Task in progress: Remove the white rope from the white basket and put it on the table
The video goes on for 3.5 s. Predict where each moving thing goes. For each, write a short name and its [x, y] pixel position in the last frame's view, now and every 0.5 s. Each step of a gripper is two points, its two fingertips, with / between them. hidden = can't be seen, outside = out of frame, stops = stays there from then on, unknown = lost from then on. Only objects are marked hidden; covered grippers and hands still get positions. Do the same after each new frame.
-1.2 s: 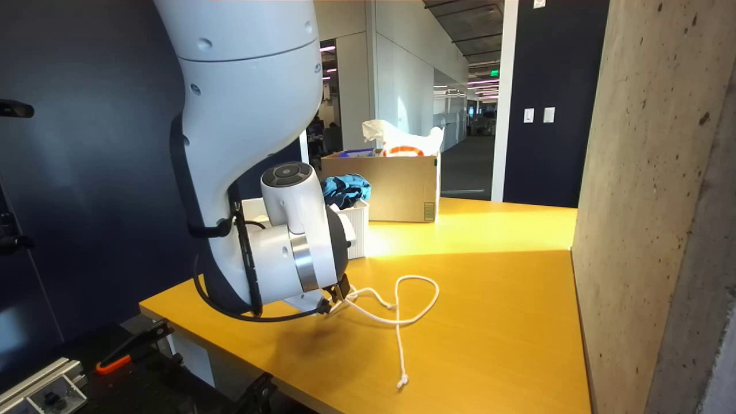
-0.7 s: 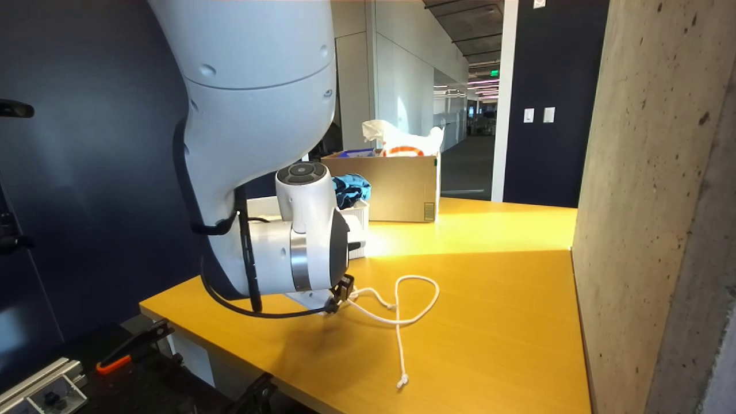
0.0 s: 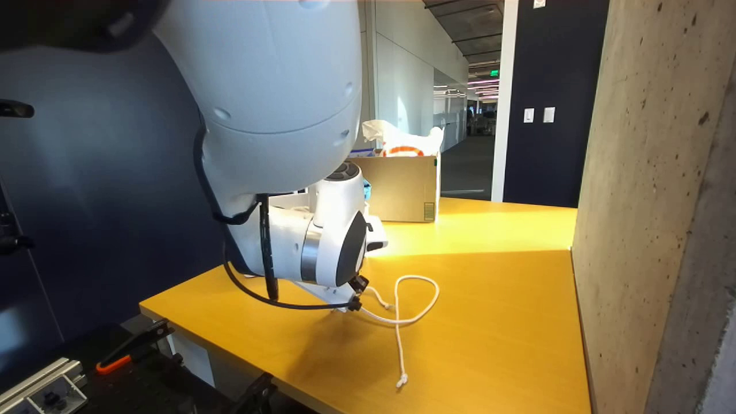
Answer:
white rope: [386, 315] [386, 314] [386, 306] [386, 297] [385, 291] [376, 303] [367, 315] [359, 320]
gripper: [341, 295]/[339, 294] [342, 293]/[341, 292] [343, 268]/[342, 268] [339, 237]/[338, 236] [344, 217]/[343, 217] [320, 221]/[319, 221] [318, 228]/[306, 222] [349, 229]/[314, 217]

